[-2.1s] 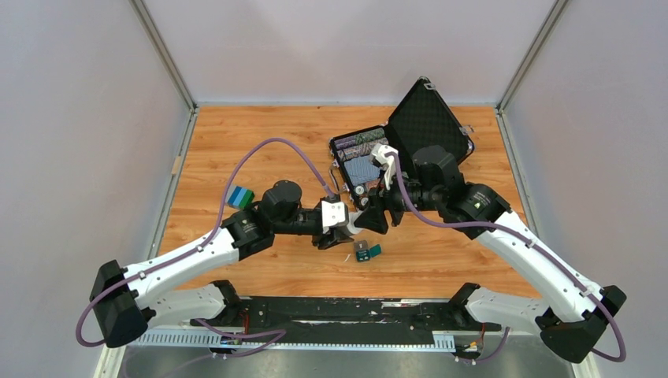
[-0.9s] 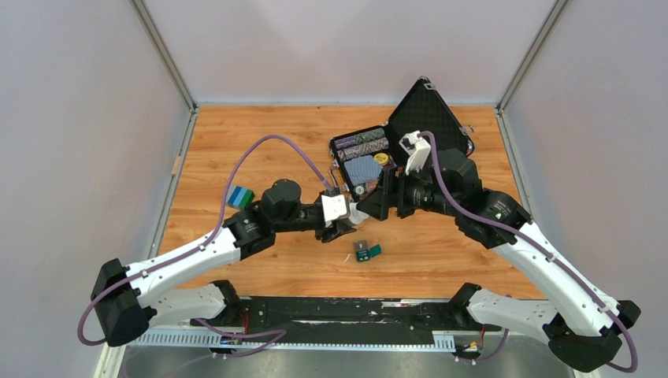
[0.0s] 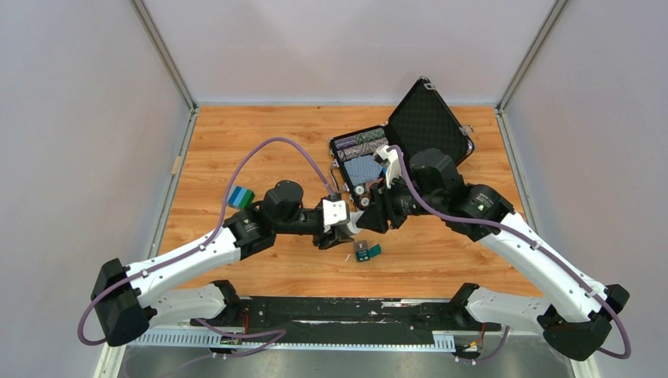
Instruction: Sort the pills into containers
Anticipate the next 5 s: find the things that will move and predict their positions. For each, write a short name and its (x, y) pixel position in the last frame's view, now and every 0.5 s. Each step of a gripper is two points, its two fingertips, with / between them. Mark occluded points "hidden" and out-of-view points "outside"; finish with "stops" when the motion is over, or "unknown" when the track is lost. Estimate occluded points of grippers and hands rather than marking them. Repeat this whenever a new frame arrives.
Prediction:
robot's right gripper: (357, 224)/(365, 217) (353, 215)/(368, 212) (356, 219)/(375, 212) (352, 217)/(362, 217) (346, 211)/(368, 215) (357, 228)/(376, 214) (356, 228)/(369, 218) (351, 222)/(361, 218) (341, 207)/(361, 212) (357, 214)/(378, 203) (354, 227)/(372, 209)

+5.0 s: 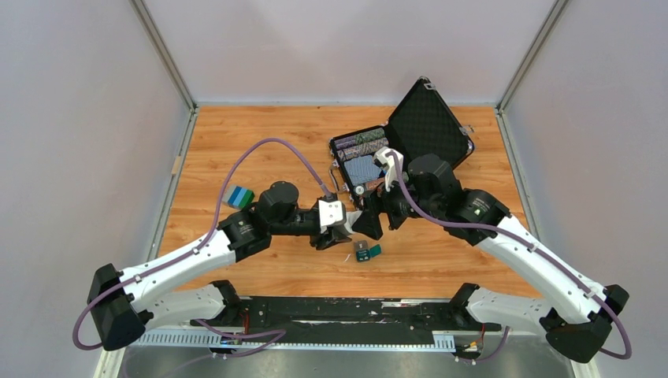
white pill bottle: (349, 222) (346, 218) (344, 209) (345, 210) (346, 217) (345, 217) (351, 218) stops
robot's left gripper: (349, 219)/(351, 239) (346, 214)/(350, 233) (343, 203)/(349, 221) (345, 207)/(350, 227) (347, 214)/(351, 234) (343, 212)/(348, 231) (348, 213)/(352, 232) (350, 217)/(353, 237) (346, 215)/(350, 234) (349, 210)/(353, 229) (353, 216)/(356, 236)
robot's right gripper: (353, 227)/(372, 209) (351, 220)/(360, 215) (335, 203)/(360, 209) (352, 218)/(372, 206) (352, 219)/(361, 211) (342, 210)/(358, 212) (359, 201)/(381, 196) (355, 218)/(369, 208) (350, 215)/(359, 212) (343, 202)/(363, 208) (355, 224)/(373, 212)

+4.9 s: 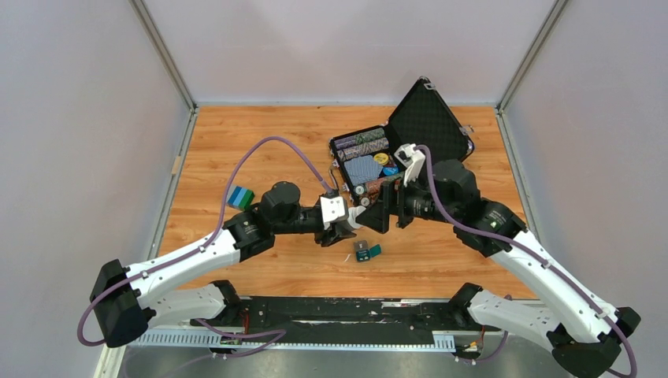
white pill bottle: (352, 219) (349, 224) (349, 224) (349, 222) (351, 221) (350, 222) (349, 222) (349, 219) (396, 222) (419, 230) (422, 233)
robot's left gripper: (353, 215)/(356, 234) (355, 221)/(356, 240) (355, 223)/(356, 242) (351, 219)/(353, 238) (350, 217)/(354, 236) (352, 220)/(355, 239) (353, 219)/(356, 238) (351, 210)/(356, 237) (328, 187)/(346, 215) (312, 192)/(335, 210) (299, 192)/(326, 207)
robot's right gripper: (357, 219)/(375, 209) (356, 227)/(370, 216) (358, 226)/(366, 218) (353, 218)/(362, 217) (351, 202)/(369, 203) (355, 225)/(371, 214) (343, 225)/(360, 215) (341, 220)/(354, 217) (392, 211)/(409, 215) (416, 227)/(432, 232) (411, 227)/(435, 235)

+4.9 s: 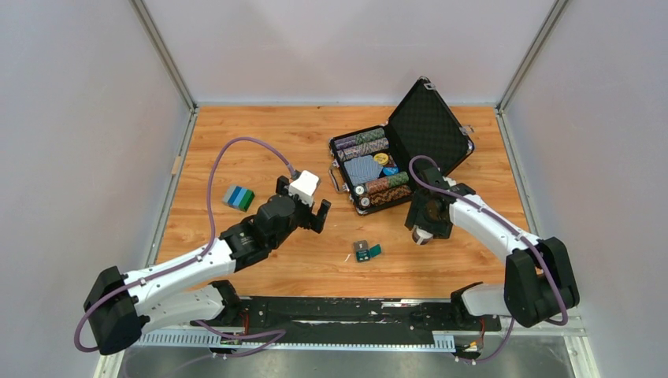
robot's left gripper: (301, 191)/(328, 206) (307, 205)/(333, 216) (340, 231)/(353, 233) (350, 242)/(358, 241) (353, 246)/(359, 245) stops
robot's right gripper: (412, 228)/(434, 235) (411, 208)/(433, 217) (389, 228)/(401, 233) (387, 233)/(399, 239) (386, 236)/(398, 241) (382, 240)/(394, 245) (379, 241)/(390, 245) (383, 238)/(398, 243) (388, 246)/(394, 247) (371, 251)/(385, 253) (365, 253)/(379, 254)

